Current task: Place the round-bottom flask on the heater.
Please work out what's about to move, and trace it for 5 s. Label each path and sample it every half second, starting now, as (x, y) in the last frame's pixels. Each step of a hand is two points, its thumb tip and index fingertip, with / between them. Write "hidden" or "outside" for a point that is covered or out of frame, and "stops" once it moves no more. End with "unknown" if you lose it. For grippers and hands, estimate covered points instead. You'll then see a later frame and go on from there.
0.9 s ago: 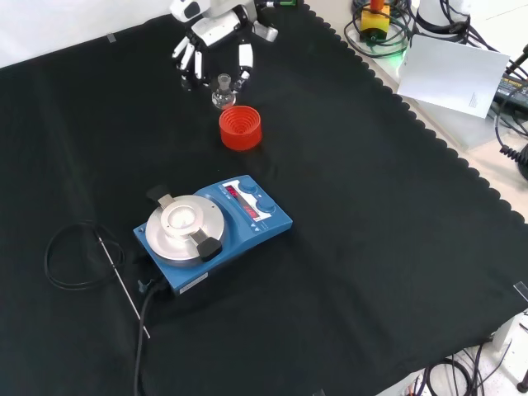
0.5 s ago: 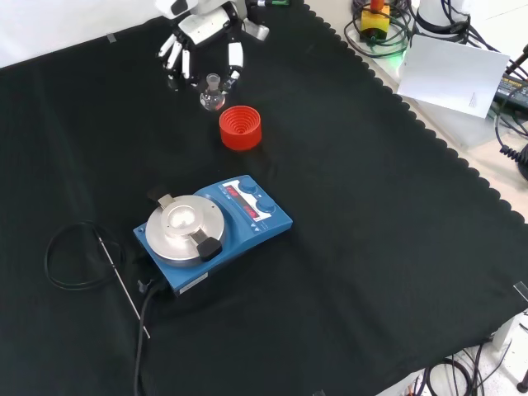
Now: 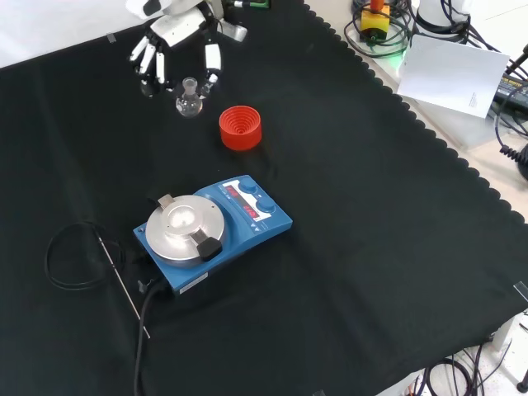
clear round-bottom flask: (189, 99) (176, 125) (184, 142) (191, 159) (194, 172) (194, 182) (189, 191) (185, 197) (185, 201) (184, 207) (182, 211)
robot hand: (200, 97)/(179, 92) (188, 121)/(167, 117) (197, 138)/(175, 135) (205, 155)/(183, 152) (206, 168)/(185, 165) (207, 178)/(185, 175) (202, 186)/(180, 184) (198, 191)/(176, 190) (199, 196)/(176, 195) (197, 200)/(175, 200) (194, 205)/(172, 205)

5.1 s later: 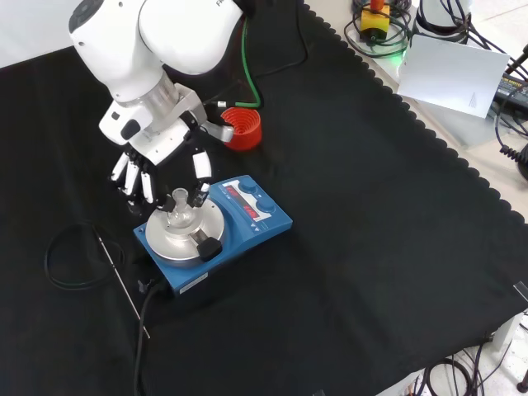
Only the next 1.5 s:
robot hand: (193, 205)/(172, 205) (187, 202)/(166, 205) (191, 200)/(147, 212) (197, 180)/(147, 187)

